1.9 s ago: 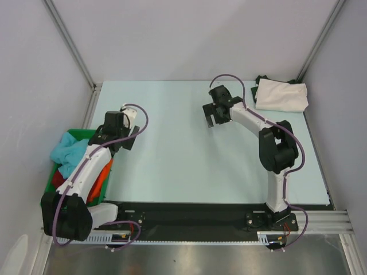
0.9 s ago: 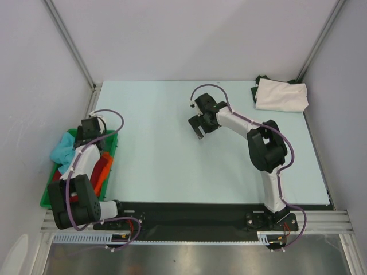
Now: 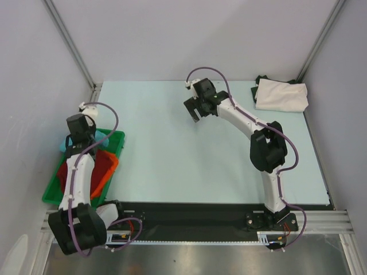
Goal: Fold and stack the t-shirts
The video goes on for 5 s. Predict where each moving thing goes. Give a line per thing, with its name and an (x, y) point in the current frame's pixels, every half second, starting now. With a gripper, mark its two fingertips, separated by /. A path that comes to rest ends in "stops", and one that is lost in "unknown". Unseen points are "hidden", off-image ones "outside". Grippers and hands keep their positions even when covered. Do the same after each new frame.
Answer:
turquoise t-shirt: (83, 142) (96, 123) (148, 121) (185, 130) (197, 143) (200, 148) (200, 148) (200, 148) (200, 148) (193, 136) (210, 136)
robot's left gripper: (82, 137)/(82, 137) (81, 105)/(81, 105) (141, 92)/(141, 92) (194, 111)/(194, 111) (171, 92)/(184, 104) (148, 125)/(161, 134) (139, 126)/(154, 133) (135, 123)/(151, 129) (134, 122)/(150, 128) (136, 116)/(151, 121) (168, 136)/(174, 143)
robot's right gripper: (196, 118)/(211, 108) (195, 118)/(210, 108) (228, 96)/(246, 89) (236, 111)/(253, 104) (233, 128)/(247, 116) (208, 165)/(211, 152) (195, 172)/(196, 161) (192, 175)/(192, 166) (192, 165)/(192, 165) (205, 112)/(205, 112) (239, 109)/(239, 109)

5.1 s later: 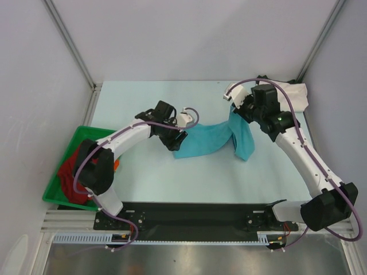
turquoise t-shirt: (217, 136) (218, 136) (215, 134) (210, 130) (213, 148) (216, 145) stops
robot's left gripper: (174, 142)/(179, 149) (179, 154)/(183, 160) (178, 142)/(178, 142) (160, 114)/(160, 114) (167, 105)/(167, 105) (168, 111)/(173, 114) (178, 125)/(183, 127) (179, 125)/(182, 127) (178, 124)/(180, 126) (178, 126)/(178, 126) (164, 97)/(164, 97)
robot's right gripper: (241, 109)/(241, 109) (242, 108)/(242, 108) (244, 105)/(244, 105) (271, 106)/(271, 106) (262, 108)/(262, 108) (254, 104)/(254, 104) (253, 107)/(253, 107) (253, 107)/(253, 107) (253, 107)/(253, 107) (252, 107)/(252, 107) (259, 107)/(259, 107)

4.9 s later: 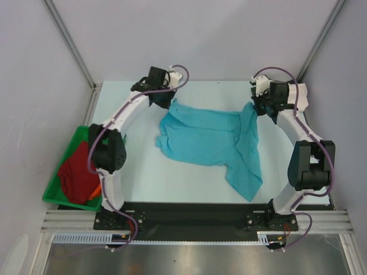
robot's left gripper: (170, 106)/(170, 106) (163, 103)/(163, 103) (163, 105)/(163, 105) (163, 106)/(163, 106) (163, 108)/(163, 108) (162, 108)/(162, 108) (150, 115)/(150, 115) (154, 99)/(154, 99) (161, 101)/(161, 101) (160, 103)/(160, 103) (160, 104)/(160, 104)
robot's right gripper: (256, 107)/(256, 107) (263, 110)/(277, 104) (235, 117)/(245, 108) (236, 112)/(246, 104) (237, 118)/(244, 112) (240, 118)/(242, 116) (240, 107)/(240, 107) (268, 122)/(275, 119) (239, 135)/(243, 129) (235, 139)/(237, 133) (239, 141)/(239, 135)

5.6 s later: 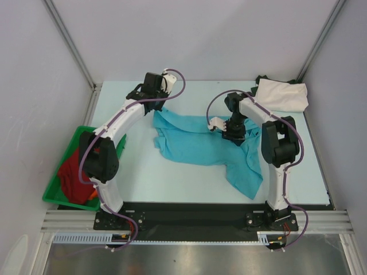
turquoise t-shirt: (214, 146) (214, 146) (214, 146) (214, 144) (215, 135) (222, 121) (241, 123) (215, 154) (209, 164) (208, 154) (206, 144)
robot's left gripper: (159, 104)/(159, 104) (159, 104)/(159, 104) (160, 105)/(160, 105) (160, 102)/(160, 102) (146, 80)/(146, 80) (128, 75)/(128, 75) (89, 80)/(89, 80) (127, 92)/(127, 92) (148, 121)/(148, 121) (147, 105)/(147, 105) (147, 98)/(147, 98)
robot's right gripper: (238, 146)/(238, 140) (239, 145)/(238, 140) (239, 141)/(239, 141) (239, 118)/(239, 118) (266, 83)/(266, 83) (304, 57)/(304, 57) outside (297, 61)/(297, 61) (252, 98)/(252, 98) (243, 83)/(243, 83) (240, 81)/(240, 81)

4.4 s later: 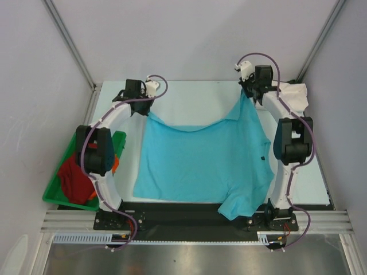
turquoise t-shirt: (209, 159) (206, 144) (205, 143) (205, 142) (206, 143) (206, 146) (206, 150) (206, 152) stops
robot's left gripper: (149, 110)/(149, 110) (147, 98)/(147, 98) (146, 91)/(146, 91) (144, 94)/(144, 94) (142, 98)/(142, 98) (141, 107)/(141, 107) (140, 111)/(140, 111) (141, 120)/(141, 120) (141, 128)/(141, 128) (140, 130)/(142, 131) (143, 134)/(144, 135)
robot's right gripper: (245, 89)/(245, 89) (240, 81)/(240, 81) (242, 81)/(242, 81) (242, 78)/(242, 78) (245, 83)/(245, 83) (249, 89)/(249, 89) (252, 101)/(252, 101) (254, 117)/(254, 117) (255, 130)/(255, 130) (255, 133)/(255, 133) (256, 134)/(256, 134)

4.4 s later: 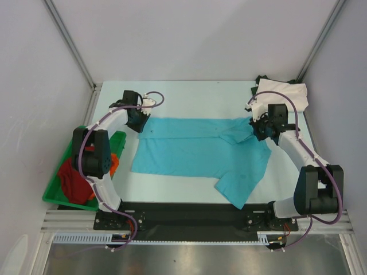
robot's left gripper: (140, 130)/(142, 131) (143, 133)/(144, 133) (144, 136)/(145, 137) (144, 136)/(145, 137) (144, 138)/(145, 139) (146, 139)/(147, 139) (146, 139)/(147, 139) (147, 138)/(148, 139) stops
robot's right gripper: (255, 133)/(255, 133) (256, 134)/(256, 134) (257, 137)/(257, 137) (253, 137)/(258, 134) (231, 145)/(233, 142) (224, 144)/(225, 142) (227, 143)/(228, 142) (234, 144)/(235, 142) (238, 140)/(239, 138) (242, 134)/(244, 131) (230, 145)/(232, 140)

